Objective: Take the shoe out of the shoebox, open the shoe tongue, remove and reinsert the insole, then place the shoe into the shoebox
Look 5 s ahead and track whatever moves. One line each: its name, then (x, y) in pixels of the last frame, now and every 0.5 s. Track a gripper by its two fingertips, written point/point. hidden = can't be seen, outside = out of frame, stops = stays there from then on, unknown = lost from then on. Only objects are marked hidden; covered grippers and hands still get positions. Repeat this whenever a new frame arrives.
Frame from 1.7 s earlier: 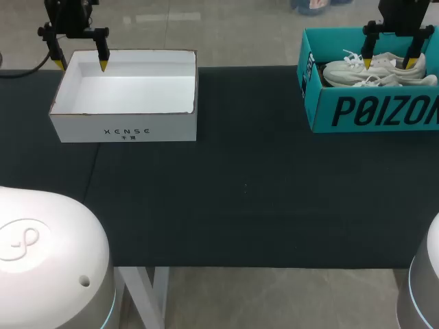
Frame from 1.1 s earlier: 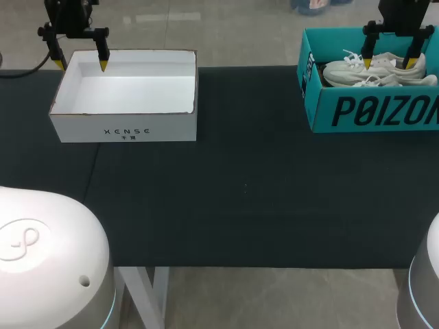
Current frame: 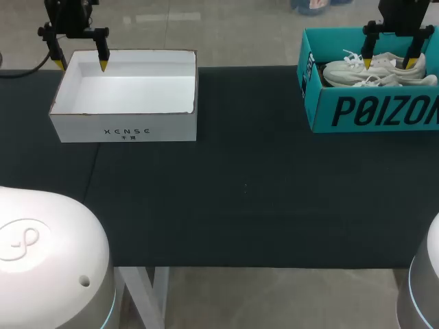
white sneaker: (381, 98) (381, 98) (381, 98) (381, 98) (381, 98) (381, 98) (381, 97) (381, 83) (380, 61) (378, 47) (367, 51)
robot's right gripper: (367, 68)/(402, 68) (392, 57)/(426, 57) (395, 56)/(428, 57) (412, 67)/outside (415, 78)/outside (413, 91)/outside (427, 98)/(436, 97) (434, 87)/(438, 87) (431, 60)/(436, 60) (434, 44)/(438, 45) (430, 34)/(435, 34)

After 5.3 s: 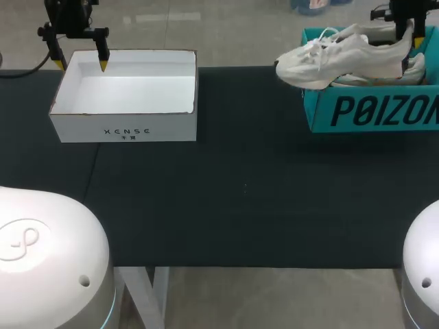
white sneaker: (348, 59) (321, 104) (295, 149) (273, 163) (263, 179) stops
blue and black insole: (346, 62) (321, 106) (295, 150) (273, 165) (263, 181) stops
robot's right gripper: (407, 47)/(413, 46) (378, 101)/(383, 101) (356, 138)/(361, 138) (332, 156)/(337, 156) (321, 174)/(326, 175) (317, 172)/(326, 172) (296, 158)/(332, 156) (302, 164)/(336, 152) (311, 156)/(335, 136) (322, 153)/(331, 132) (328, 162)/(325, 136)

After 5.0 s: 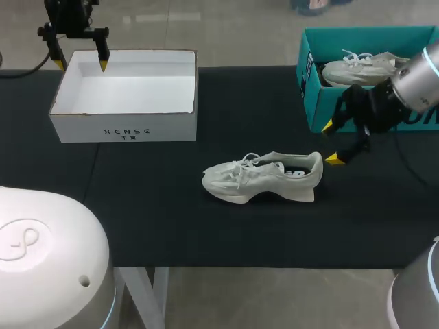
robot's left gripper: (68, 70)/(103, 70) (68, 70)/(103, 70) (68, 70)/(103, 70) (68, 70)/(103, 70) (68, 70)/(103, 70) (68, 70)/(103, 70) (68, 70)/(103, 70) (82, 69)/(117, 67) (135, 84)/(170, 80) (188, 97)/(224, 94) (225, 111)/(259, 110)
robot's right gripper: (328, 162)/(325, 136) (330, 161)/(329, 135) (329, 184)/(326, 156) (311, 190)/(310, 164) (301, 194)/(301, 169) (301, 190)/(299, 167) stops

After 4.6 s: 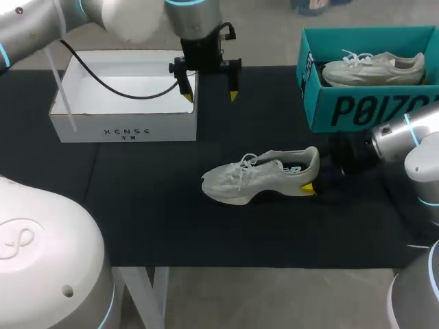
robot's left gripper: (196, 101)/(231, 98) (230, 113)/(264, 113) (237, 114)/(270, 115) (253, 129)/(289, 132) (255, 152)/(289, 157) (255, 162)/(288, 169) (250, 161)/(274, 166) (250, 161)/(251, 161) (218, 164)/(218, 164) (204, 177)/(210, 176) (211, 164)/(243, 166)

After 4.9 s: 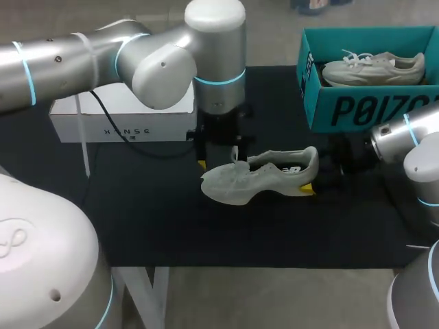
robot's left gripper: (209, 167)/(236, 168) (226, 148)/(259, 154) (235, 145)/(259, 158) (263, 131)/(267, 139) (282, 141)/(282, 141) (280, 149)/(280, 149) (285, 151)/(285, 151) (291, 162)/(291, 162) (285, 174)/(285, 174) (273, 182)/(273, 182) (270, 184)/(270, 190)

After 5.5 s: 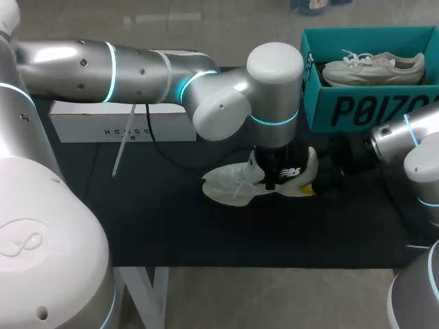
blue and black insole: (261, 179) (261, 177) (260, 175) (260, 169) (263, 161) (272, 154) (286, 146) (290, 137) (293, 118) (289, 107) (286, 111)
robot's left gripper: (268, 181)/(269, 192) (262, 182)/(263, 183) (263, 180)/(263, 181) (257, 166)/(257, 167) (262, 159)/(262, 159) (274, 152)/(274, 152) (288, 141)/(288, 141) (289, 140)/(289, 140) (290, 110)/(289, 111) (280, 104)/(280, 104) (273, 103)/(273, 103)
robot's right gripper: (301, 190)/(298, 167) (301, 190)/(298, 167) (301, 189)/(298, 167) (301, 189)/(298, 167) (301, 189)/(298, 167) (301, 189)/(299, 167) (301, 189)/(298, 167) (301, 189)/(298, 167) (301, 189)/(298, 167) (302, 187)/(300, 163) (304, 184)/(301, 158)

